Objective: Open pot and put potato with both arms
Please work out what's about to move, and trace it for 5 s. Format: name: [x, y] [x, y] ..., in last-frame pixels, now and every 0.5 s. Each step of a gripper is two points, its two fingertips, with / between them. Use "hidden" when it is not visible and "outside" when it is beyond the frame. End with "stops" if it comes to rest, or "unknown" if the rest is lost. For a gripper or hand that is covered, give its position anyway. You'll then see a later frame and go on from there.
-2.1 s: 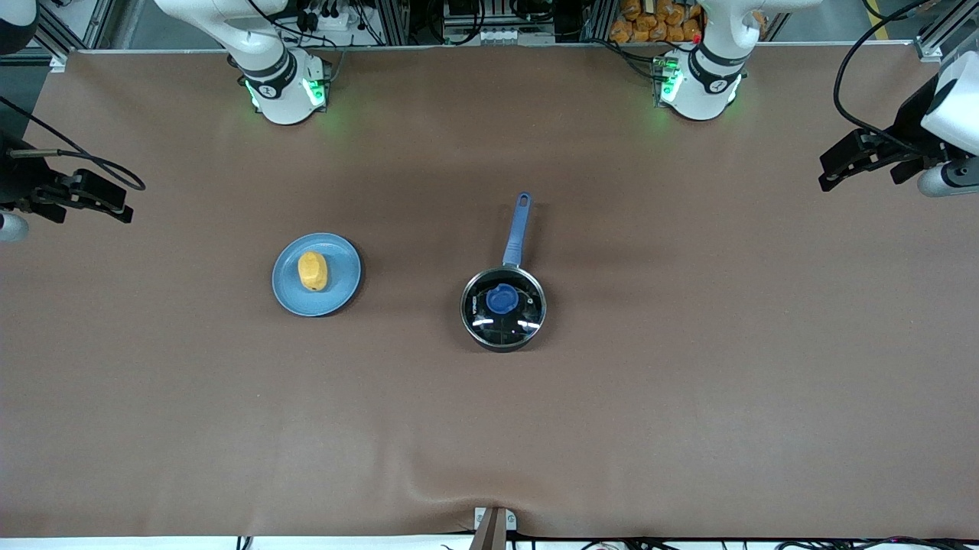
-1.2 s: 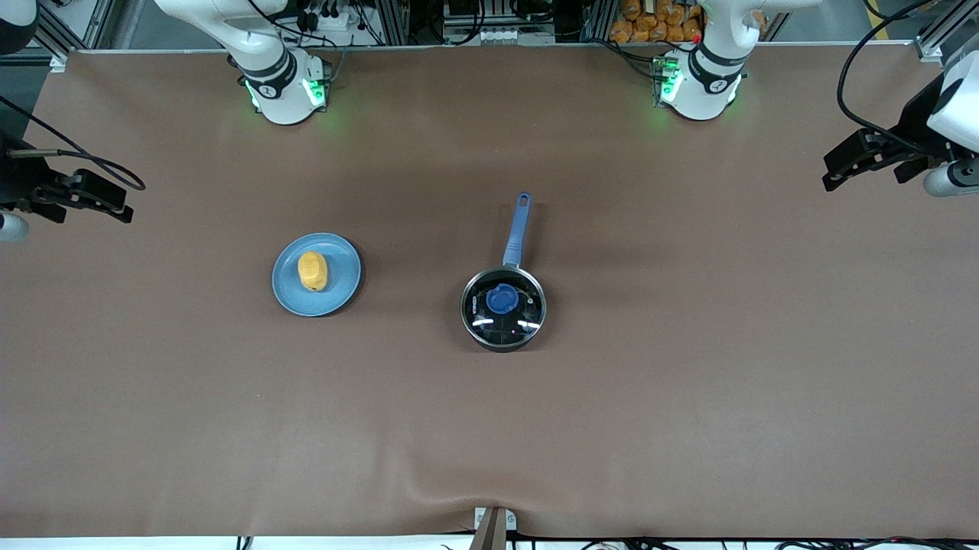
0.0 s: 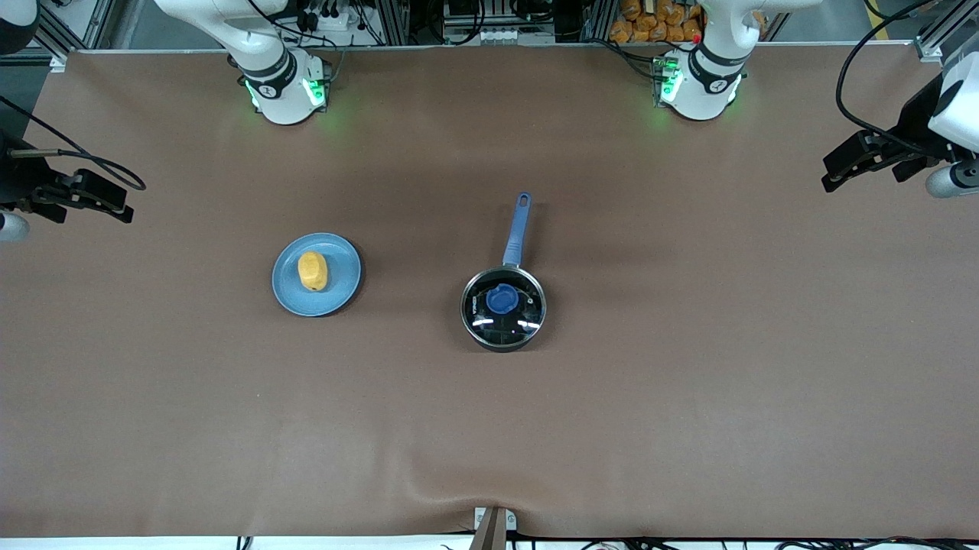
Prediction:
robot's left gripper: [827, 187]/[892, 177] [805, 194]/[867, 185] [772, 207]/[832, 198] [751, 217]/[810, 208] [717, 227]/[774, 217] [640, 264]/[693, 249] [548, 289]/[593, 266] [510, 309]/[547, 282] [487, 312]/[521, 283] [484, 316]/[516, 288] [485, 318]/[516, 290]

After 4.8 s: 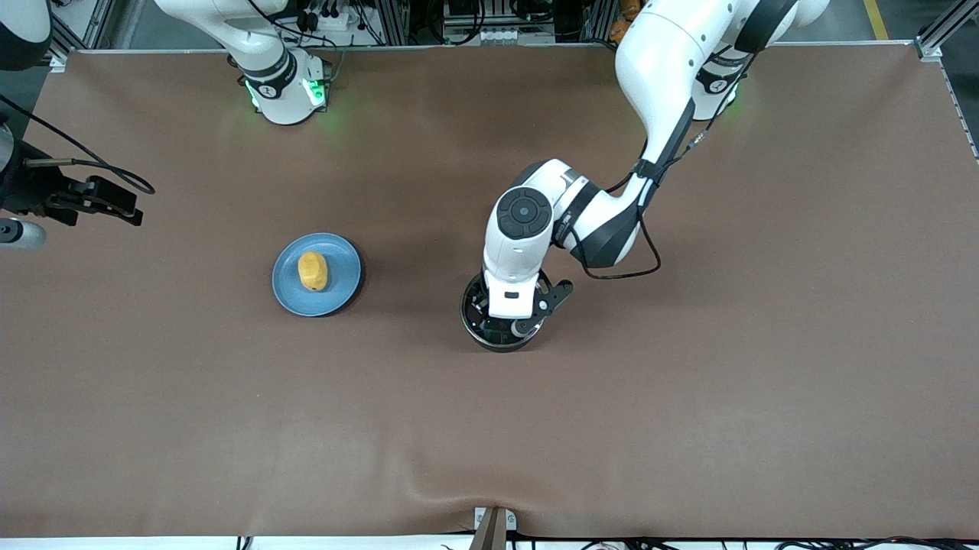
glass lid with blue knob: [503, 309] [503, 309] [503, 309] [503, 309] [503, 306] [505, 300] [570, 306] [646, 313] [721, 320] [731, 320] [738, 318]
robot's left gripper: [484, 318]/[516, 290] [485, 318]/[517, 290] [486, 318]/[517, 290] [486, 316]/[514, 290] [490, 312]/[512, 293] [492, 305]/[513, 287] [528, 313]/[551, 292] [622, 326]/[648, 308] [708, 328]/[736, 317] [732, 325]/[758, 319] [732, 316]/[755, 312]
robot's right gripper: [78, 220]/[138, 220] [78, 220]/[138, 220] [79, 222]/[139, 222] [80, 223]/[140, 223] [80, 224]/[140, 223] [80, 224]/[140, 224] [104, 228]/[163, 229] [177, 254]/[231, 253] [228, 268]/[274, 267] [260, 268]/[303, 265] [274, 276]/[315, 269]

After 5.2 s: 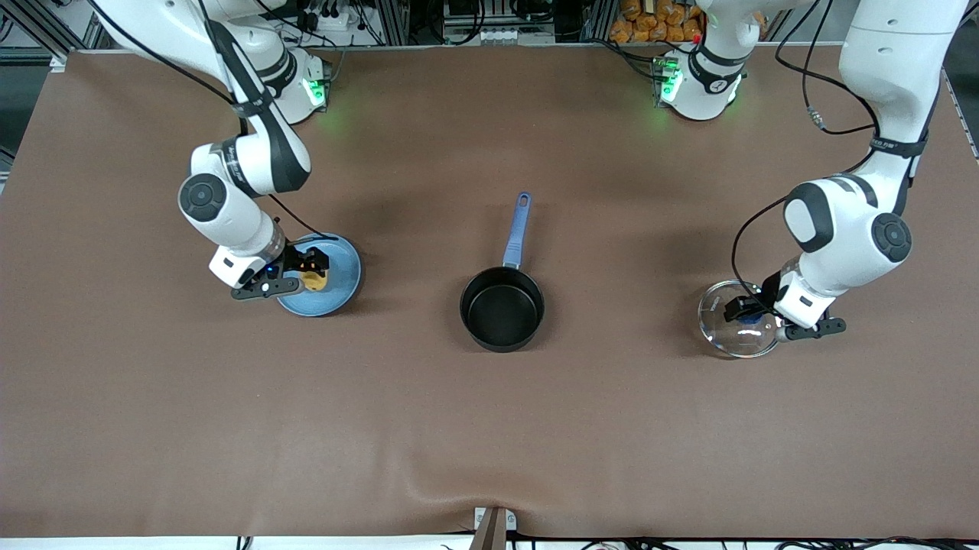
yellow potato: [312, 270] [312, 270] [312, 270] [307, 267] [300, 264] [320, 257] [350, 250] [394, 255] [461, 277] [493, 288] [506, 294]
robot's left gripper: [729, 318]/[752, 315] [724, 327]/[757, 322] [752, 325]/[791, 320] [790, 290]/[838, 281] [807, 260]/[861, 252] [806, 233]/[866, 226] [812, 210]/[877, 202] [818, 209]/[884, 200] [818, 204]/[884, 195] stops
robot's right gripper: [279, 280]/[320, 274] [285, 279]/[324, 273] [289, 279]/[325, 273] [298, 279]/[320, 276] [291, 274]/[314, 270] [256, 250]/[283, 246] [283, 236]/[313, 235] [394, 256]/[422, 254] [451, 283]/[478, 280] [485, 294]/[510, 290] [493, 301]/[517, 297]

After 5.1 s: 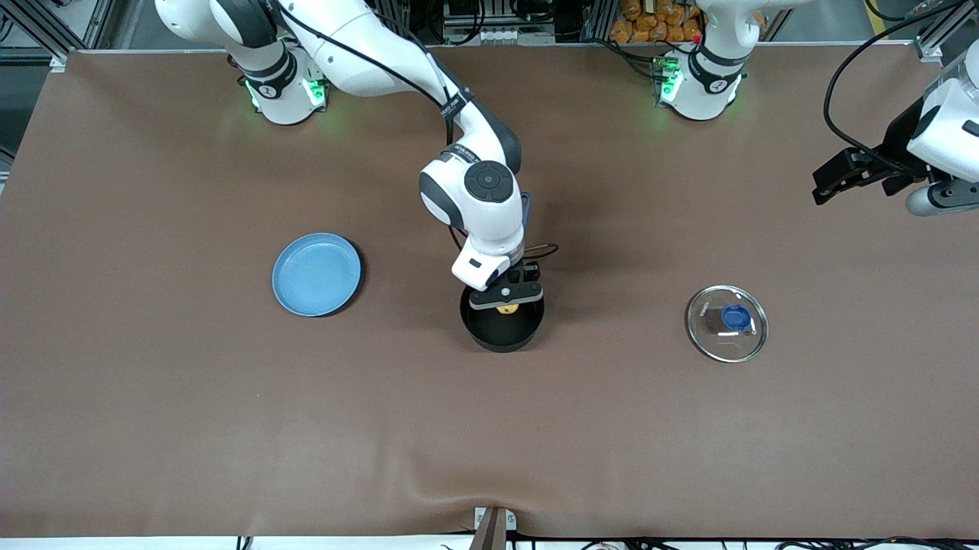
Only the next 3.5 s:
robot's right gripper: [494, 302]/[517, 298] [495, 305]/[519, 301] [494, 306]/[517, 302] [493, 306]/[518, 302] [487, 307]/[523, 302] [451, 278]/[500, 276] [333, 175]/[394, 174] [130, 154]/[198, 153]

